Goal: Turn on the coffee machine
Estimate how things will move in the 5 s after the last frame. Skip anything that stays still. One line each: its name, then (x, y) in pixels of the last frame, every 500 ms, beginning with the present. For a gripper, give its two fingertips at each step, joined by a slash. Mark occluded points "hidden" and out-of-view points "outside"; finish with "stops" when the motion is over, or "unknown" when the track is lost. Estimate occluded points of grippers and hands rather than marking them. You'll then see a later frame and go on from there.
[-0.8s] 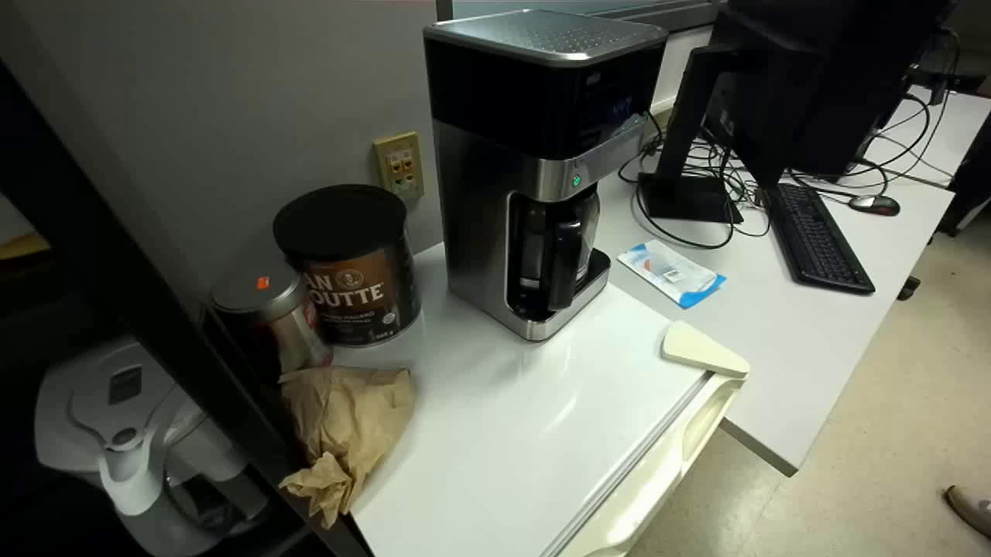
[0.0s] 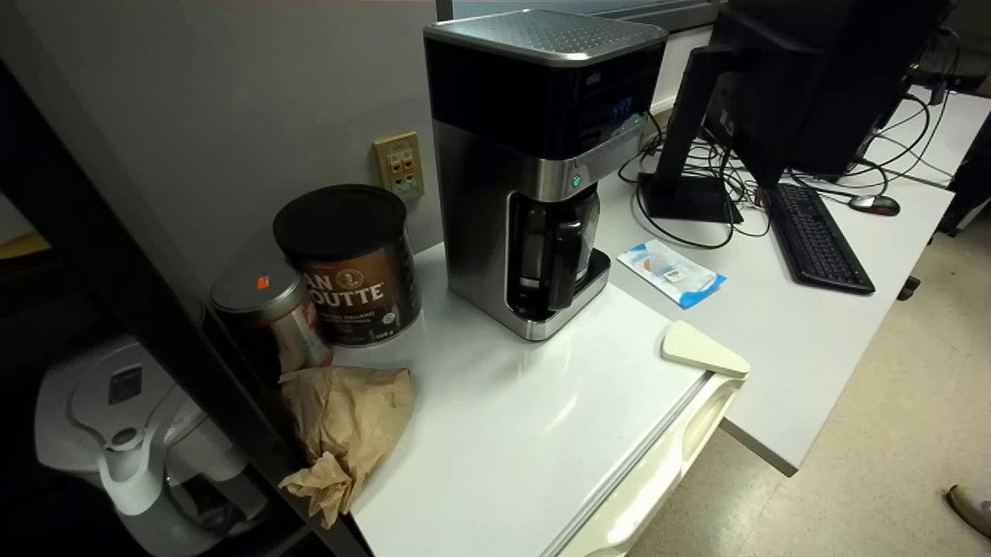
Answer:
black robot gripper: outside outside outside outside (963, 135)/(965, 128) (855, 126)/(858, 121) (774, 128)/(777, 123) (719, 134)/(722, 128) (683, 132)/(686, 127) (658, 136)/(661, 131) (643, 139)/(646, 134)

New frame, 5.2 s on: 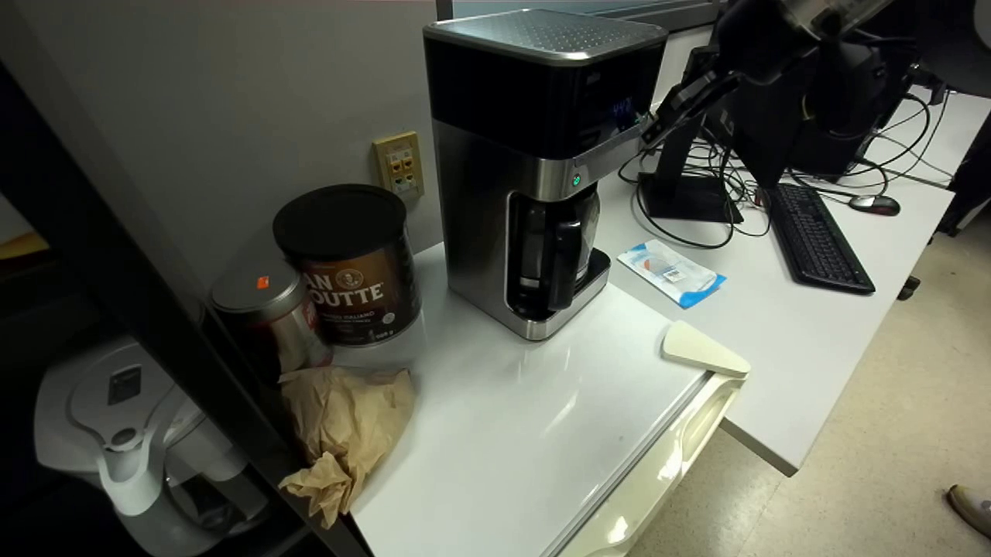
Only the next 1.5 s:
black robot gripper: (641, 139)/(644, 135) (644, 146)/(647, 139) (691, 173)/(694, 167) (751, 203)/(748, 195)

